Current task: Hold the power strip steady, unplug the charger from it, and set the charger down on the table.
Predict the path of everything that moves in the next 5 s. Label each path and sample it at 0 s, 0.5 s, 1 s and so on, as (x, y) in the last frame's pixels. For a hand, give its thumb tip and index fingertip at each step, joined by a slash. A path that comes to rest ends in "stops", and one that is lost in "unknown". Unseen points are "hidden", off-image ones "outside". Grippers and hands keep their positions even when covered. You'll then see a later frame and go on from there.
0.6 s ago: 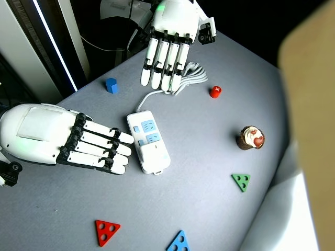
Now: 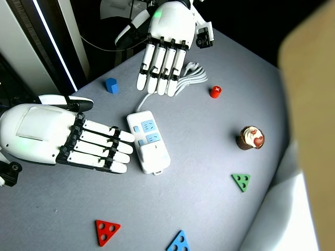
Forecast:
white charger: (154, 155) (154, 155) (154, 155) (154, 155) (154, 155) (154, 155) (154, 155) (154, 155) (154, 155) (152, 154) (157, 147)
left robot hand: (93, 104)/(134, 139) (103, 113)/(143, 148) (113, 122)/(151, 157) (124, 131)/(160, 166) (136, 132)/(169, 165) (146, 134)/(175, 168) (150, 136)/(177, 168) (150, 141)/(174, 175) (148, 141)/(172, 172) (143, 147)/(159, 170) (143, 143)/(163, 162)
right robot hand: (116, 44)/(140, 89) (115, 56)/(137, 101) (113, 68)/(135, 113) (111, 80)/(132, 125) (110, 81)/(130, 125) stops

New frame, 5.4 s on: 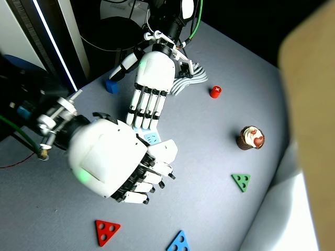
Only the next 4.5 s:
white charger: (162, 153) (129, 175) (114, 153) (93, 174) (95, 175) (105, 183) hidden hidden (105, 183) (105, 183)
left robot hand: (148, 147)/(168, 170) (115, 165)/(130, 191) (103, 147)/(117, 167) (83, 166)/(96, 187) (83, 171)/(100, 192) (93, 159)/(114, 214) (105, 141)/(146, 183) (96, 127)/(144, 156) (85, 114)/(139, 137) (83, 112)/(138, 134)
right robot hand: (110, 80)/(129, 124) (110, 80)/(129, 124) (111, 80)/(129, 124) (111, 80)/(130, 124) (111, 80)/(130, 124) (111, 80)/(130, 124) (116, 79)/(138, 124) (115, 72)/(143, 120) (112, 66)/(145, 117) (115, 65)/(149, 116)

